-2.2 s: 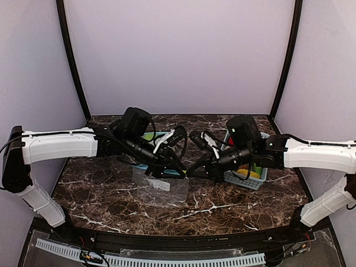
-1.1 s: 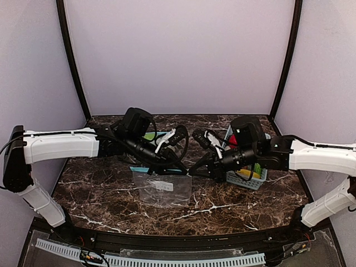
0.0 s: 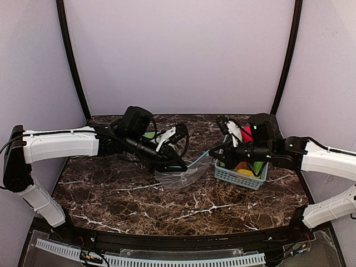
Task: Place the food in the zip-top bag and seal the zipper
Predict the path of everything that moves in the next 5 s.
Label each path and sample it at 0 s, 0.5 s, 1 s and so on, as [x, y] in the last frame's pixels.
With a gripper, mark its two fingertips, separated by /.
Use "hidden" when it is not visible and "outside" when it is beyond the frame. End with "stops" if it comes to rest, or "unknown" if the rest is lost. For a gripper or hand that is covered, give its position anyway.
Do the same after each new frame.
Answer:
clear zip-top bag with blue zipper: [182, 173] [195, 166] [201, 165] [193, 176] [181, 160] [180, 167] [181, 165] [180, 171] [181, 172] [181, 169] [180, 164]
robot's left gripper: [186, 168]/[186, 170] [186, 167]/[186, 169] [185, 166]/[185, 168] [173, 165]/[174, 166] [164, 158]/[165, 159] [167, 162]/[169, 164] [168, 164]/[170, 165] [169, 167]/[170, 168] [169, 167]/[171, 168] [170, 167]/[171, 169] [173, 173]/[175, 174]
robot's right gripper: [211, 152]/[211, 151] [219, 144]/[220, 144] [226, 142]/[226, 142] [222, 143]/[234, 141] [198, 153]/[208, 156] [181, 155]/[191, 160] [181, 159]/[188, 163] [180, 154]/[189, 160] [181, 158]/[189, 164] [182, 160]/[188, 165] [184, 161]/[185, 161]

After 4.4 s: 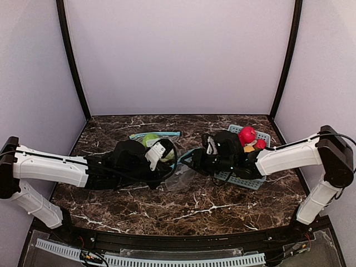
clear zip-top bag with blue zipper: [181, 170] [180, 165] [179, 159] [179, 160] [185, 161] [186, 160] [181, 159] [181, 160] [181, 162] [181, 159] [184, 159]
robot's left gripper: [169, 167]/[171, 169] [173, 172]/[174, 173] [171, 166]/[182, 180] [169, 144]/[182, 148] [172, 149]/[184, 152] [174, 150]/[178, 151] [168, 152]/[169, 152] [173, 156]/[174, 156] [176, 156]/[176, 156] [170, 154]/[171, 155] [169, 156]/[179, 160]
robot's right gripper: [182, 160]/[189, 165] [184, 161]/[186, 162] [185, 158]/[185, 158] [185, 156]/[185, 156] [183, 158]/[183, 158] [180, 158]/[180, 158] [195, 155]/[195, 155] [191, 157]/[196, 157] [184, 164]/[197, 162] [195, 163]/[195, 163] [190, 161]/[191, 161]

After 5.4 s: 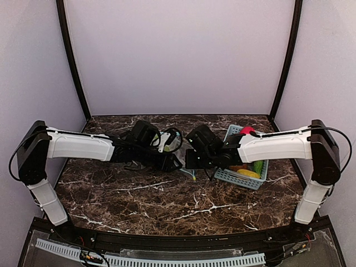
clear zip-top bag with blue zipper: [185, 159] [186, 158] [185, 154] [182, 152] [181, 152] [181, 151] [186, 151] [190, 163] [192, 170] [193, 173] [193, 179]
yellow-orange peach: hidden hidden [248, 155] [248, 155] [248, 155] [247, 154] [250, 148] [239, 141] [197, 166] [180, 170] [187, 164]
robot's left gripper: [172, 163]/[181, 166] [175, 164]/[176, 164] [174, 160]/[174, 160] [172, 159]/[173, 159] [172, 160]/[173, 160] [173, 160]/[173, 160] [178, 154]/[179, 154] [181, 166]/[181, 166] [183, 173]/[184, 173] [184, 176]/[184, 176] [185, 177]/[185, 177]
robot's right gripper: [190, 160]/[190, 160] [200, 160]/[200, 160] [187, 156]/[202, 154] [225, 145]/[244, 144] [244, 157]/[263, 157] [240, 150]/[257, 152] [243, 148]/[257, 150] [237, 138]/[247, 139] [194, 172]/[195, 166] [178, 171]/[182, 167] [182, 169]/[187, 165]

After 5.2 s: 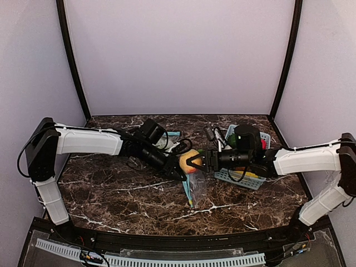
clear zip-top bag with blue zipper: [194, 182] [188, 182] [187, 177] [187, 171] [188, 165] [188, 161] [185, 159] [183, 162] [182, 162] stops
yellow-orange peach: [191, 161] [200, 157] [230, 150] [247, 162] hidden hidden [256, 167] stops
robot's left gripper: [185, 180]/[186, 180] [187, 179]/[187, 179] [182, 176]/[183, 176] [182, 169]/[182, 168] [185, 161]/[185, 161] [184, 160]/[184, 160] [183, 161]/[183, 161] [175, 172]/[175, 172] [148, 142]/[165, 144] [152, 140]/[170, 148] [157, 137]/[171, 146]
robot's right gripper: [187, 162]/[194, 160] [186, 161]/[196, 157] [227, 142]/[241, 143] [239, 151]/[259, 152] [209, 161]/[222, 157] [191, 166]/[201, 162] [190, 164]/[195, 162] [196, 160]/[196, 160] [194, 161]/[194, 161] [190, 163]/[190, 163] [189, 163]/[189, 163]

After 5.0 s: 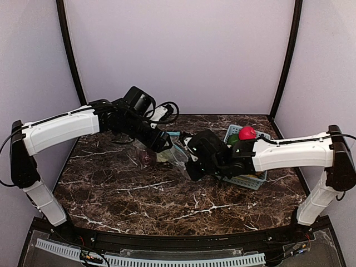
robot's left gripper: [158, 137]/[171, 146] [158, 137]/[172, 147] [157, 134]/[172, 145] [161, 139]/[171, 147] [163, 142]/[169, 147] [162, 144]/[169, 151] [160, 145]/[168, 155] [158, 146]/[165, 156] [158, 148]/[163, 156] [161, 151]/[161, 151] [170, 147]/[170, 148]
robot's right gripper: [189, 164]/[189, 163] [187, 165]/[187, 165] [187, 165]/[187, 165] [187, 165]/[187, 165] [188, 166]/[188, 165] [189, 165]/[189, 165] [189, 165]/[189, 165] [188, 165]/[188, 165] [187, 163]/[188, 162] [187, 161]/[187, 161] [196, 151]/[214, 144]

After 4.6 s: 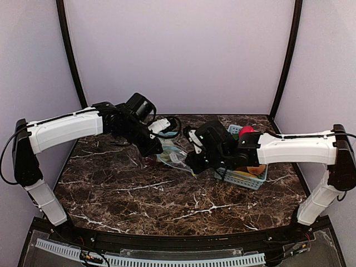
clear zip-top bag with blue zipper: [176, 159] [190, 157] [193, 172] [192, 174] [190, 175] [186, 175] [186, 174] [186, 171] stops
robot's left gripper: [161, 151]/[161, 152] [172, 150]/[172, 150] [175, 165]/[176, 165] [175, 169]/[176, 169] [175, 171]/[175, 171] [174, 171]/[174, 171] [176, 168]/[177, 168] [172, 166]/[172, 166] stops
robot's right gripper: [186, 161]/[191, 159] [209, 148]/[228, 143] [202, 165]/[213, 158] [179, 171]/[183, 168] [189, 173]/[195, 170] [183, 183]/[197, 171] [186, 187]/[203, 171] [216, 162]/[237, 154] [247, 165]/[268, 162] [248, 163]/[266, 161] [248, 162]/[263, 160]

